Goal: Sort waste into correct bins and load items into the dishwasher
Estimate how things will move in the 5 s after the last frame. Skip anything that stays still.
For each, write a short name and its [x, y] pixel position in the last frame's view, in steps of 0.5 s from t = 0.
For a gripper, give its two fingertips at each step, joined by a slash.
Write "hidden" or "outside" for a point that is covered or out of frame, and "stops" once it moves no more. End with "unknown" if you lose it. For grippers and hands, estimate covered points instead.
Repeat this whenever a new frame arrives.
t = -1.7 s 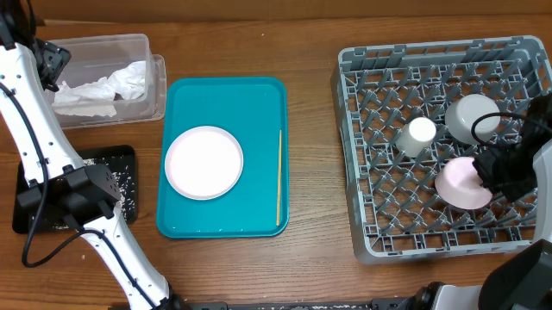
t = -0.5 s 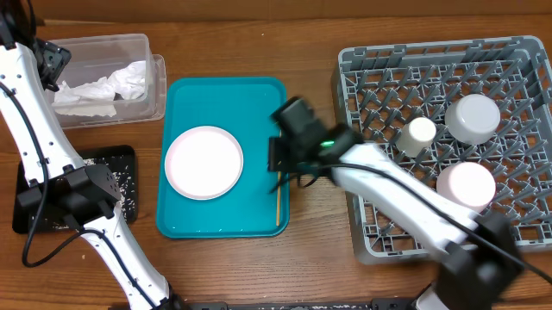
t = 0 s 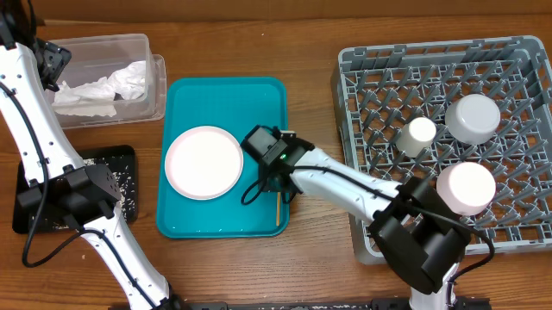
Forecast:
wooden chopstick: [279, 177] [278, 177] [276, 177] [282, 155] [332, 106] hidden hidden hidden hidden hidden hidden
pink plate: [204, 163] [204, 163] [204, 163] [204, 163] [204, 163] [204, 163] [204, 163] [204, 163] [204, 163] [204, 163] [228, 139]
robot's right gripper: [272, 179]/[289, 180] [265, 181]/[282, 181] [270, 183]/[281, 183] [274, 169]/[274, 169] [358, 93]/[358, 93] [366, 115]/[367, 115] [353, 120]/[373, 120] [217, 127]/[255, 118] [214, 168]/[254, 166] [224, 167]/[254, 170] [245, 176]/[247, 176]

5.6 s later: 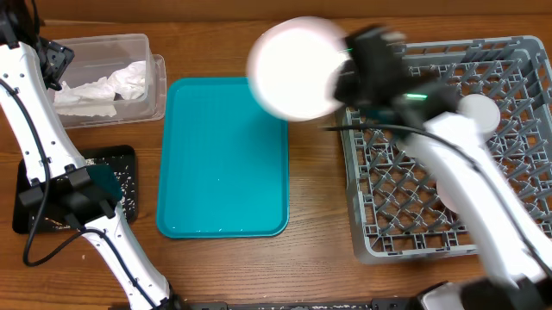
pink plate: [299, 69] [410, 63] [400, 78] [393, 91] stops
robot's left gripper: [34, 112]/[58, 71] [34, 112]/[58, 71] [34, 112]/[58, 71] [34, 112]/[58, 71] [34, 112]/[58, 71] [37, 110]/[61, 70] [37, 110]/[61, 70] [37, 110]/[61, 70] [39, 109]/[63, 69] [44, 107]/[69, 67] [45, 106]/[70, 67]
robot's right gripper: [359, 85]/[359, 85] [456, 82]/[456, 82] [448, 87]/[448, 88] [410, 88]/[433, 92] [409, 95]/[448, 106] [408, 176]/[457, 199] [396, 191]/[442, 217] [389, 170]/[428, 192] [400, 172]/[436, 177] [409, 169]/[443, 176] [416, 169]/[457, 176]

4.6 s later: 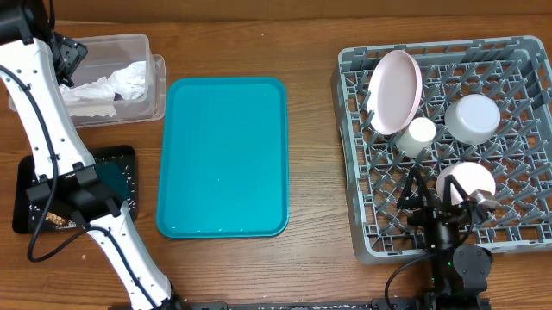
robot's left gripper: [45, 106]/[70, 67] [45, 106]/[70, 67] [45, 106]/[70, 67] [45, 106]/[70, 67] [60, 130]/[94, 86] [86, 212]/[130, 168] [111, 197]/[151, 163] [151, 185]/[188, 171] [149, 188]/[187, 177] [140, 185]/[186, 179] [140, 185]/[186, 180]

